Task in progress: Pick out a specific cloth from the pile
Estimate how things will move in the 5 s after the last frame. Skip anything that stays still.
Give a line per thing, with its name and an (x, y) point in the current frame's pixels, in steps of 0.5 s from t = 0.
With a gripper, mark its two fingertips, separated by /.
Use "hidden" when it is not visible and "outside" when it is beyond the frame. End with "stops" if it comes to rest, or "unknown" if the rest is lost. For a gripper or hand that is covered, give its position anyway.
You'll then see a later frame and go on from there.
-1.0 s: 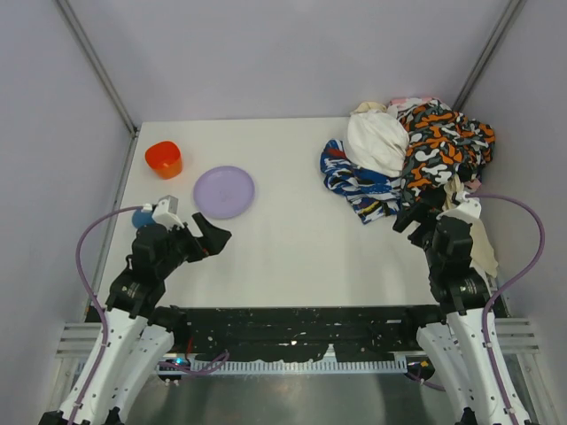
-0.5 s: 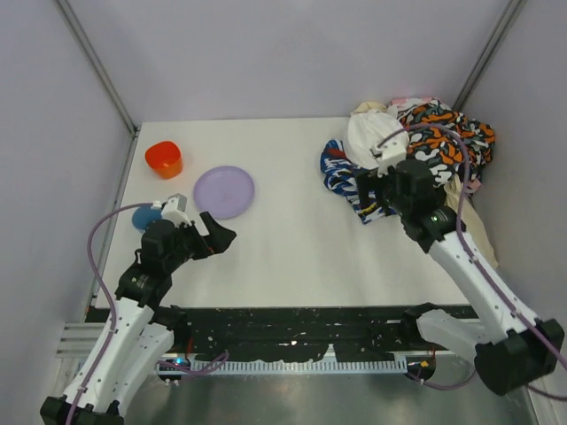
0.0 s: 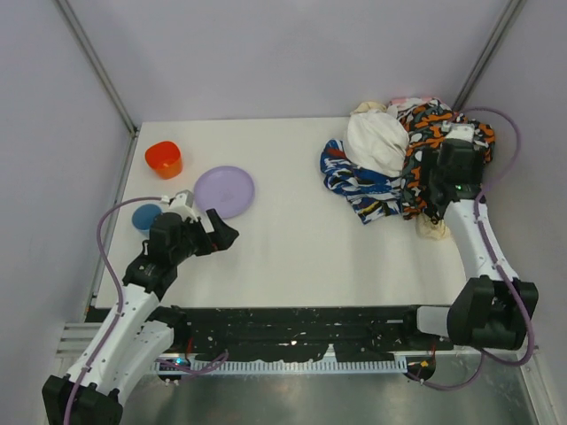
black cloth: hidden hidden hidden (400, 152) (422, 152) (425, 159) (416, 174) (416, 175) (425, 169) (425, 164) (430, 152)
cream cloth: (450, 223) (450, 223) (447, 217) (402, 182) (400, 190) (400, 198) (399, 209) (399, 211) (410, 205) (413, 207) (414, 207)
orange camouflage cloth: (440, 152) (440, 152) (439, 151) (417, 157) (414, 151) (413, 147) (410, 153) (417, 149) (424, 149) stops
white cloth: (377, 143) (377, 143) (377, 143) (340, 138) (329, 149) (325, 152) (324, 152) (327, 153) (345, 152) stops
blue patterned cloth: (358, 183) (358, 183) (358, 183) (319, 178) (300, 175) (295, 174) (295, 174) (298, 178) (323, 185) stops
pink cloth: (439, 142) (439, 142) (439, 142) (464, 174) hidden hidden hidden (447, 159) hidden hidden hidden
left gripper: (210, 210)/(238, 233) (210, 210)/(238, 233) (209, 210)/(238, 233) (209, 210)/(238, 233) (211, 210)/(240, 234) (230, 196)/(257, 221) (262, 171)/(286, 199) (315, 147)/(327, 180) (355, 165)/(366, 200) (359, 167)/(371, 202) (355, 170)/(367, 206)
right gripper: (425, 152)/(425, 190) (422, 184)/(428, 208) (422, 184)/(429, 195) (377, 134)/(381, 141) (409, 110)/(413, 117) (412, 105)/(421, 112) (402, 122)/(418, 129) (398, 174)/(416, 181) (403, 135)/(416, 144) (408, 129)/(416, 138) outside

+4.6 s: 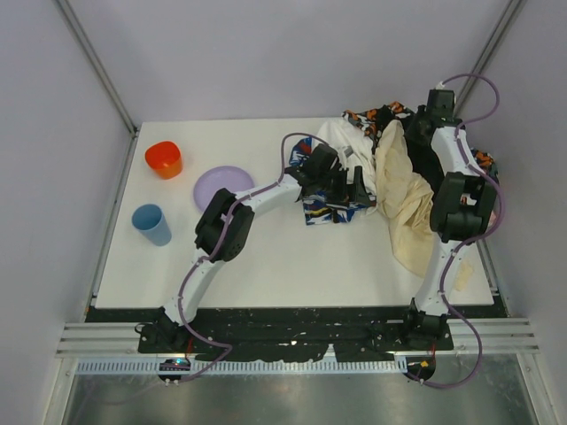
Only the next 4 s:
black cloth: (424, 164) (432, 148) (440, 133) (439, 121) (350, 155) (289, 201) (273, 233) (266, 244) (260, 248)
cream cloth: (414, 207) (414, 207) (414, 207) (415, 209) (418, 214) (416, 212) (413, 204) (410, 195) (410, 193)
left gripper: (359, 167)/(371, 202) (353, 171)/(365, 207) (348, 174)/(360, 213) (335, 177)/(347, 217) (252, 195)/(271, 228) (198, 222)/(221, 246) (190, 231)/(213, 253) (194, 231)/(215, 256) (194, 232)/(215, 259)
right gripper: (408, 131)/(416, 140) outside outside outside (364, 76)/(367, 82) (297, 140)/(301, 146) (283, 200)/(286, 212) (317, 229)/(327, 241) (361, 229)/(378, 237)

